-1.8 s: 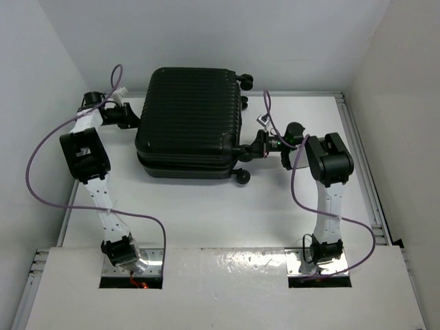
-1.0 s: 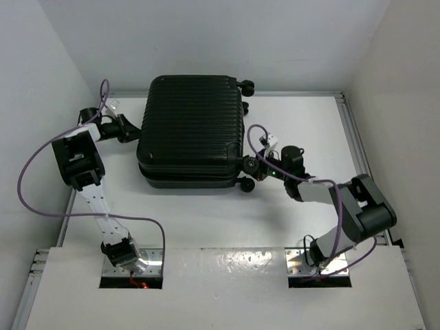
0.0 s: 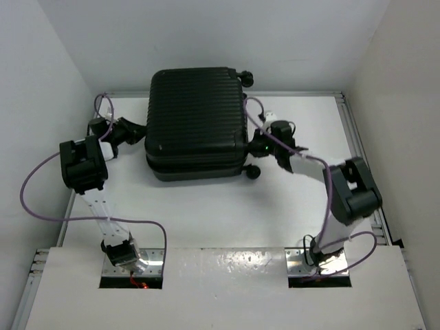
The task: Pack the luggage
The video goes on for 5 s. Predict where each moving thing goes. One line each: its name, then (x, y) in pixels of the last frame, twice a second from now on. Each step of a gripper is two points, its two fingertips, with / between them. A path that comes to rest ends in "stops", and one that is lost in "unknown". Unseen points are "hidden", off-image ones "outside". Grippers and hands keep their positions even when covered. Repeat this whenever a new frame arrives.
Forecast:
black ribbed suitcase: (198, 123) (210, 123) (215, 121) (215, 117) (211, 116) (207, 115) (210, 111) (212, 108) stops
robot's left gripper: (151, 129)/(152, 127) (176, 125)/(176, 123) (153, 128)/(164, 122) (164, 98)/(176, 115) (221, 133)/(222, 145) (240, 128)/(240, 153) (258, 112)/(264, 134) (256, 96)/(269, 116) (147, 80)/(169, 80) (137, 129)/(147, 124) (151, 124)/(160, 118)
robot's right gripper: (248, 147)/(248, 147) (266, 161)/(266, 161) (264, 144)/(264, 144) (264, 139)/(264, 139) (252, 142)/(252, 142) (252, 142)/(252, 142) (260, 145)/(260, 145) (251, 148)/(251, 148) (253, 145)/(253, 145) (257, 143)/(257, 143) (257, 143)/(257, 143)

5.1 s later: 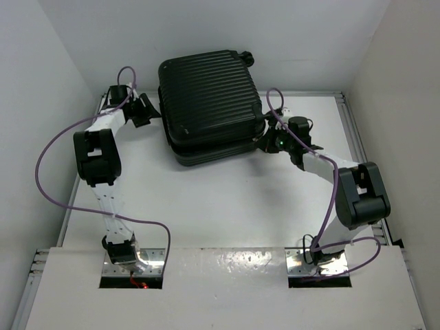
black ribbed suitcase: (211, 107) (211, 107) (211, 107) (218, 109) (223, 107) (244, 109) (271, 116) (277, 122) (274, 128) (271, 133) (272, 133)
robot's left gripper: (151, 121)/(160, 115) (158, 118)/(164, 114) (165, 117)/(165, 117) (173, 120)/(173, 119) (176, 118)/(177, 117) (193, 119)/(193, 119) (223, 125)/(224, 124) (225, 126)/(226, 125) (220, 127)/(221, 126) stops
robot's right gripper: (257, 143)/(257, 143) (257, 143)/(257, 143) (252, 145)/(252, 145) (241, 157)/(241, 157) (240, 145)/(240, 145) (257, 146)/(257, 146) (261, 164)/(261, 164) (254, 165)/(254, 165) (233, 169)/(233, 169) (224, 168)/(224, 168) (221, 167)/(221, 167)

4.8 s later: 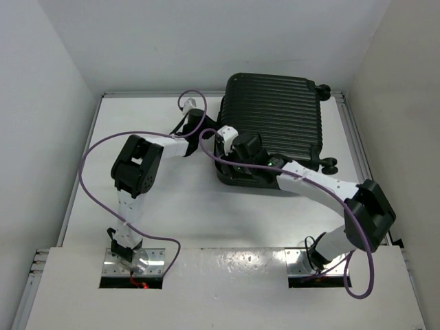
black ribbed suitcase: (271, 133) (274, 133) (280, 133) (282, 133) (282, 133) (277, 133) (271, 132) (270, 131) (270, 131) (270, 131) (267, 135)
robot's left gripper: (219, 125)/(220, 125) (220, 125)/(223, 124) (210, 132)/(226, 126) (185, 120)/(200, 123) (193, 142)/(206, 151) (203, 160)/(216, 170) (206, 167)/(216, 171) (214, 163)/(220, 165) (218, 171)/(223, 172) (222, 173)/(222, 173) (204, 162)/(204, 162)
robot's right gripper: (222, 167)/(222, 167) (201, 161)/(210, 152) (267, 127)/(283, 114) (332, 144)/(350, 123) (343, 175)/(349, 153) (330, 176)/(330, 164) (314, 179)/(314, 170) (313, 179)/(314, 170) (313, 179)/(314, 170) (313, 180)/(314, 170) (311, 187)/(312, 177)

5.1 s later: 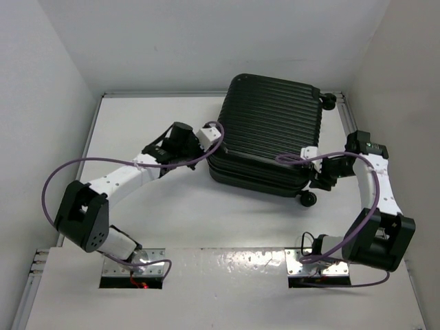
black ribbed suitcase: (267, 135) (269, 133) (270, 130) (269, 129) (266, 128) (261, 125) (255, 115) (254, 108) (254, 108) (252, 108) (239, 109)
robot's left gripper: (200, 155)/(200, 155) (209, 132)/(209, 132) (216, 115)/(216, 115) (211, 117)/(211, 117) (207, 123)/(207, 123) (209, 107)/(209, 107) (208, 101)/(208, 101) (213, 85)/(213, 85) (196, 74)/(212, 83) (170, 56)/(192, 63) (139, 105)/(159, 100)
robot's right gripper: (310, 186)/(312, 177) (309, 187)/(310, 177) (318, 192)/(323, 175) (331, 164)/(341, 162) (330, 133)/(338, 135) (322, 110)/(334, 111) (312, 93)/(326, 94) (312, 87)/(327, 88) (311, 87)/(324, 88) (301, 120)/(308, 118) (252, 151)/(254, 148)

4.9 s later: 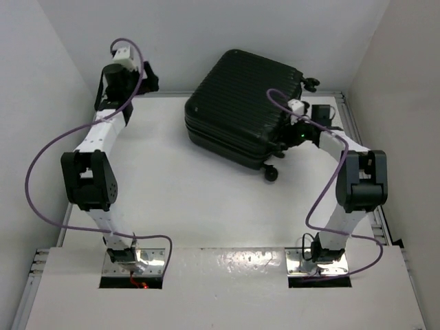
black ribbed suitcase: (243, 109) (219, 108) (223, 105) (226, 104) stops
robot's left gripper: (136, 80)/(157, 78) (141, 124)/(160, 119) (154, 92)/(171, 89) (146, 109)/(165, 103) (150, 107)/(171, 103) (148, 109)/(170, 105) (149, 109)/(170, 105) (151, 107)/(172, 104) (152, 107)/(173, 104) (163, 109)/(185, 111) (181, 137)/(203, 139)
robot's right gripper: (279, 140)/(282, 138) (232, 126)/(235, 120) (300, 104)/(308, 102) (260, 163)/(269, 158) (255, 149)/(267, 146) (254, 135)/(265, 133) (264, 143)/(273, 142) (258, 140)/(269, 137) (265, 134)/(265, 134) stops

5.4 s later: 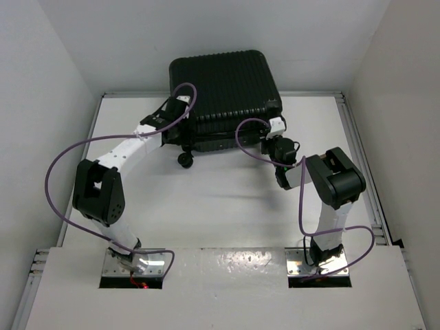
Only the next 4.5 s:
black ribbed suitcase: (225, 102) (220, 100) (216, 99) (211, 100) (200, 103) (180, 107) (171, 109) (162, 111) (162, 111) (158, 110)
robot's left gripper: (176, 139)/(191, 139) (167, 131)/(181, 129) (157, 123)/(170, 123) (153, 121)/(165, 122) (139, 99)/(159, 102) (174, 131)/(190, 143) (159, 129)/(178, 143) (141, 154)/(159, 169) (145, 156)/(155, 163) (128, 152)/(136, 161)
robot's right gripper: (264, 134)/(264, 134) (266, 134)/(266, 134) (273, 130)/(273, 130) (271, 101)/(271, 101) (258, 111)/(258, 111) (213, 132)/(213, 132) (209, 132)/(209, 132) (211, 134)/(211, 134) (216, 129)/(216, 129) (230, 108)/(230, 108)

